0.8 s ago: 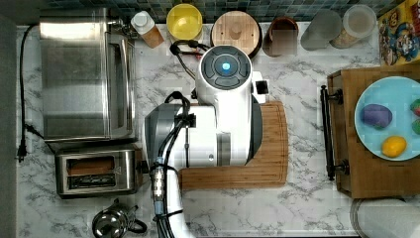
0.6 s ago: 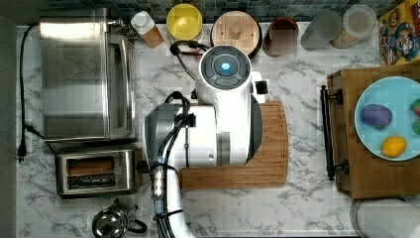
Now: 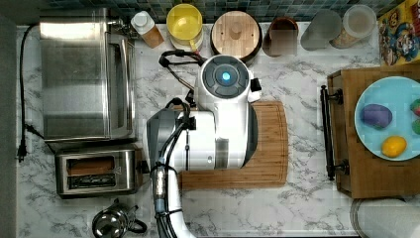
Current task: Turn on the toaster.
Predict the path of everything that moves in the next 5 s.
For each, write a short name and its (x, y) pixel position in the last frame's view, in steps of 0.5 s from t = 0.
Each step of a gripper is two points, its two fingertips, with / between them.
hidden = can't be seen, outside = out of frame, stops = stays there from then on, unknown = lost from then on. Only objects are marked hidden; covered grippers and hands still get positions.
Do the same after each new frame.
gripper: (212, 113)/(206, 110) (191, 121)/(185, 119) (167, 146)/(161, 146) (152, 163)/(145, 163) (153, 168)/(147, 168) (154, 169)/(148, 169) (149, 169)/(143, 170) (151, 168)/(146, 169) (153, 166)/(148, 166) (153, 163)/(148, 163) (153, 163)/(148, 162)

